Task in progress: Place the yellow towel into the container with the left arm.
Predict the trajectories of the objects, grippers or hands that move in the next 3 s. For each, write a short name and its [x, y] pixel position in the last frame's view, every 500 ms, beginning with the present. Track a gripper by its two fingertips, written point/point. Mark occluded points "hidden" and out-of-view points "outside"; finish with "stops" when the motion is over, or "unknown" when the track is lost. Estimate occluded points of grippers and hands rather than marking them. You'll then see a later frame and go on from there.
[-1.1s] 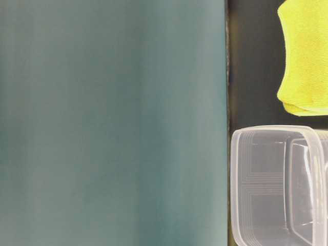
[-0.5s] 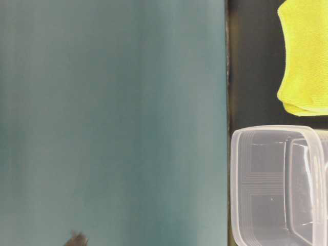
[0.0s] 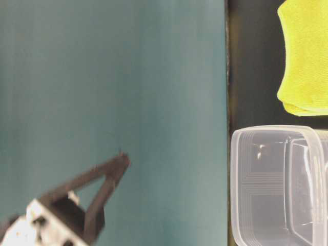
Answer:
yellow towel: [309, 56] [309, 56] [309, 56] [309, 54] [279, 58] [174, 118] [195, 187]
black robot gripper: [123, 154]/[128, 160] [196, 113]/[200, 120] [270, 72]/[271, 79] [327, 37]/[327, 45] [287, 46]/[287, 52] [157, 125]/[157, 131] [182, 192]/[183, 199]

